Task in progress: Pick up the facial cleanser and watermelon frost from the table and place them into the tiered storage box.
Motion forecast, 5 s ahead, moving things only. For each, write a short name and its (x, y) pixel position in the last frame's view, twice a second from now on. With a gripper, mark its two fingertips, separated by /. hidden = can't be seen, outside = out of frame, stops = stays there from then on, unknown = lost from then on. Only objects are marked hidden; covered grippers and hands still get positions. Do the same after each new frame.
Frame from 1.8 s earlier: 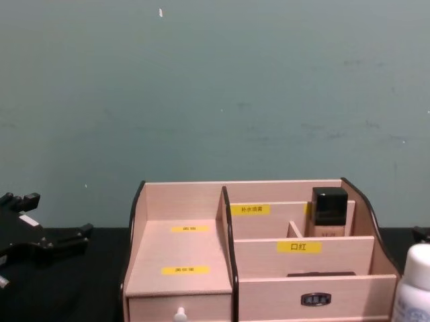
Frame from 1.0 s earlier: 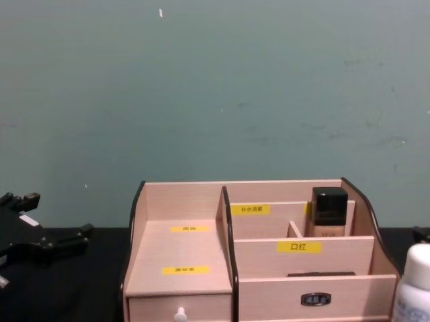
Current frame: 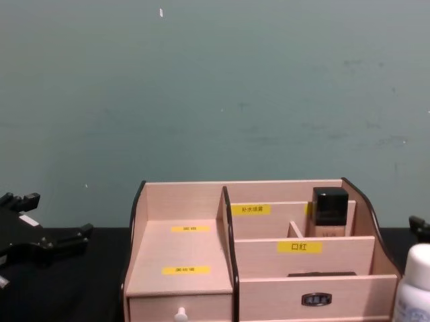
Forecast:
robot's right gripper: (416, 222)/outside outside outside outside outside outside (407, 319)/outside (390, 310)/outside (390, 308)/outside (398, 303)/(428, 287) (400, 302)/(429, 286)

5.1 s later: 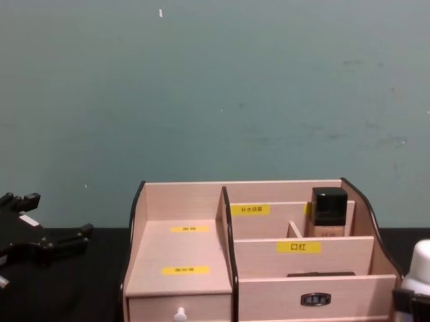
white spray bottle: (416, 317) (404, 250) (362, 195) (315, 170) (288, 164) (280, 168) (278, 182) (274, 205) (271, 213) (258, 213) (256, 213)
robot's right gripper: (402, 300)/outside (394, 235)/(422, 221) (340, 164)/(368, 153) (291, 142)/(318, 133) (267, 144)/(294, 134) (263, 147)/(289, 137) (262, 160)/(288, 151) (258, 192)/(283, 182) (256, 199)/(281, 189) (254, 201)/(284, 188) (250, 195)/(292, 177)

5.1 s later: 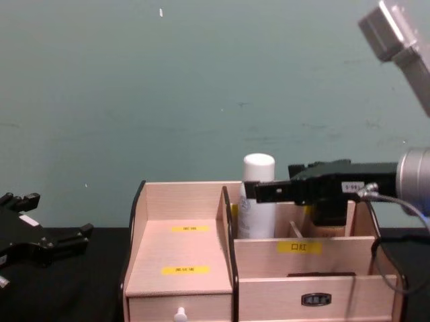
robot's right gripper: (250, 190)/(293, 172) (281, 162)/(326, 141) (317, 230)/(367, 201) outside/(397, 309) outside outside outside outside outside outside outside

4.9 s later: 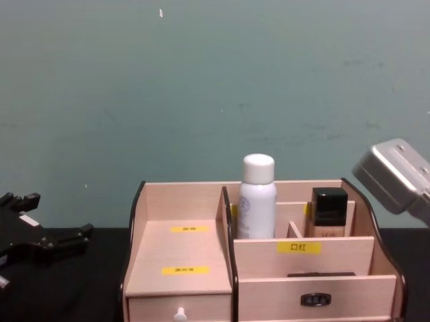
clear jar with blue lid: hidden hidden (303, 321) (272, 301) (214, 255) (193, 239) (189, 235) (192, 237) (192, 239) (191, 242) (190, 244)
robot's right gripper: outside outside outside (257, 298)/(296, 269) (190, 247)/(232, 224) (165, 227)/(206, 207) (166, 227)/(206, 208) (170, 231)/(209, 212) (163, 234)/(216, 208) (164, 215)/(219, 189) (200, 145)/(259, 122)

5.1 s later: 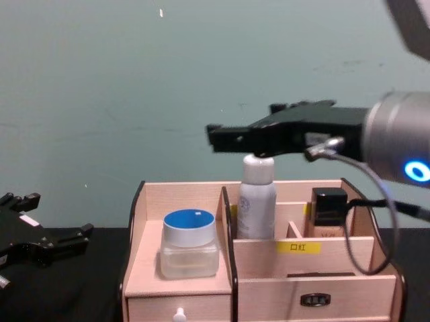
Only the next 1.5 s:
robot's right gripper: (216, 134)/(276, 111) (339, 130)/(403, 112) (391, 178)/outside (389, 221)/outside

